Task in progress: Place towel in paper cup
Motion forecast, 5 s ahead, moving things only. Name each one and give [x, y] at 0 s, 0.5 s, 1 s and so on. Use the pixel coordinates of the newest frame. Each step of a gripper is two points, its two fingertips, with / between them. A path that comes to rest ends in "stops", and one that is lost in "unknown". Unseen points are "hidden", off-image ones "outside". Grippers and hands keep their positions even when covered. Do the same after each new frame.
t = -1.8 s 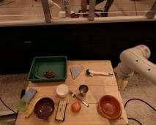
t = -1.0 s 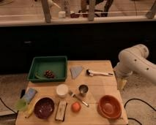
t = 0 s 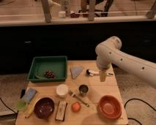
robot's right gripper: [102, 81]/[97, 65] [96, 79]/[91, 63] [92, 78]/[87, 63] [90, 76]/[85, 62] [88, 75]/[83, 61] [87, 74]/[82, 60] [86, 74]/[81, 60] [85, 74]/[80, 60] [84, 74]/[79, 61] [83, 74]/[78, 61] [83, 74]/[77, 62]

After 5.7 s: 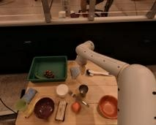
robot's right gripper: [82, 75]/[76, 63] [82, 76]/[76, 64] [81, 77]/[76, 65] [81, 78]/[75, 66] [81, 78]/[75, 67] [80, 78]/[75, 67] [80, 78]/[74, 67] [80, 79]/[74, 68] [80, 79]/[74, 68] [79, 78]/[74, 70] [77, 75]/[76, 73]

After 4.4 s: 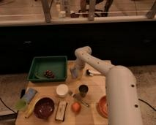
gray triangular folded towel: [76, 72] [76, 70] [77, 71] [77, 72] [76, 72] [72, 74] [68, 77] [66, 80] [64, 81] [63, 82] [62, 83]
robot's right gripper: [79, 78]/[74, 69] [77, 75]/[75, 72] [77, 73]/[77, 72] [77, 72]/[76, 71] [74, 73]/[73, 72] [71, 74]/[70, 74] [68, 78]/[67, 77] [66, 80]/[65, 79] [64, 82]/[63, 81] [63, 83]/[62, 82] [62, 83]/[61, 83]

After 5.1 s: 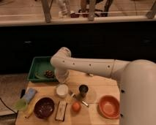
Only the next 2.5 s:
gray triangular folded towel: [62, 83] [61, 83] [60, 86] [59, 88] [59, 88] [58, 89]
robot's right gripper: [62, 83]/[61, 83] [61, 84]/[60, 84] [62, 85]/[61, 85] [63, 87]/[62, 87] [64, 89]/[59, 87] [70, 91]/[54, 86]

